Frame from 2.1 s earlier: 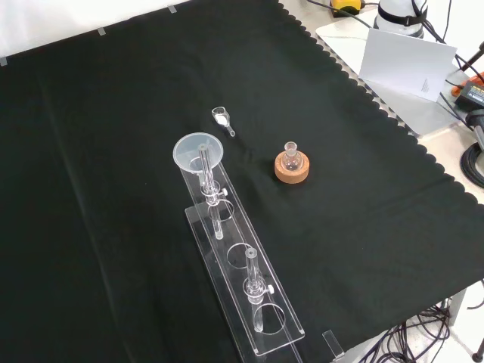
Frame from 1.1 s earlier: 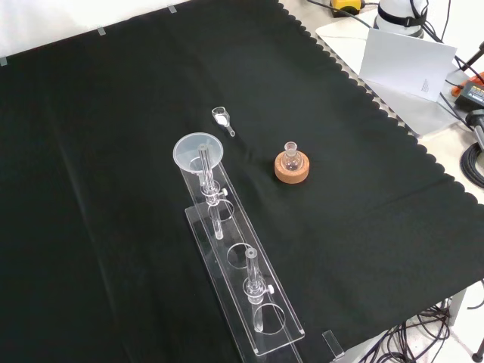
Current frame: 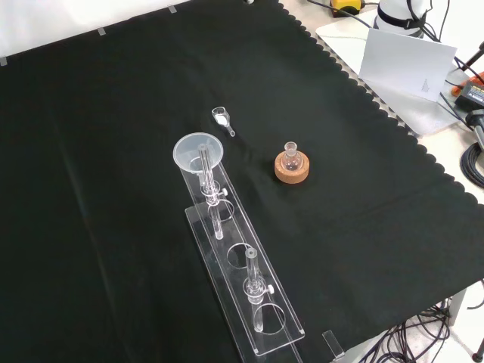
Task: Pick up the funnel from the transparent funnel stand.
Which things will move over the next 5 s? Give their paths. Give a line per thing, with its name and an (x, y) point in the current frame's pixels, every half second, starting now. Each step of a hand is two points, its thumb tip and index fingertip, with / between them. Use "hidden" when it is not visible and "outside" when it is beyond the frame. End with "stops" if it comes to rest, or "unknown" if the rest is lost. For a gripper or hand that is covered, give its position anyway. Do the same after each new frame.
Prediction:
five-fingered robot hand: (249, 2)/(157, 0) (253, 29)/(160, 26) (257, 56)/(163, 53) (258, 78)/(164, 70) (253, 91)/(161, 73) (264, 97)/(169, 71) (276, 111)/(179, 87) (258, 144)/(169, 126) (241, 163)/(158, 148) (237, 169)/(157, 159) (235, 173)/(161, 165)

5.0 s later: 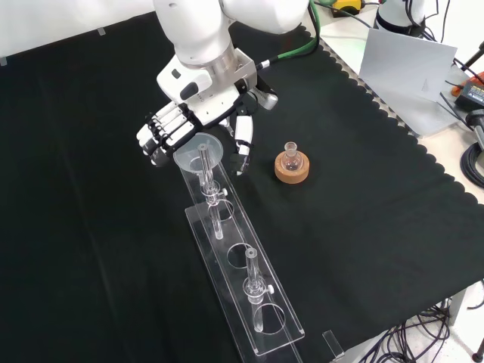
translucent plastic funnel: (198, 155) (198, 155) (198, 155) (198, 155) (198, 155) (199, 155) (200, 155) (200, 154) (199, 151) (198, 147) (195, 138)
five-fingered robot hand: (235, 173)/(161, 165) (237, 173)/(162, 166) (235, 172)/(160, 164) (234, 171)/(161, 165) (232, 169)/(163, 166) (230, 168)/(165, 166) (228, 168)/(166, 166) (227, 166)/(166, 163) (226, 163)/(165, 160) (225, 160)/(164, 156) (224, 152)/(161, 148)

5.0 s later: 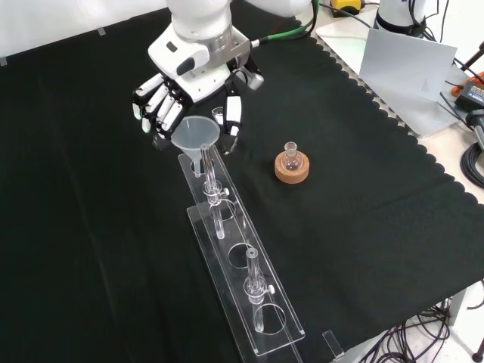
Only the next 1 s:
translucent plastic funnel: (195, 138) (190, 126) (189, 106)
five-fingered robot hand: (224, 152)/(161, 148) (219, 140)/(155, 136) (219, 121)/(152, 113)

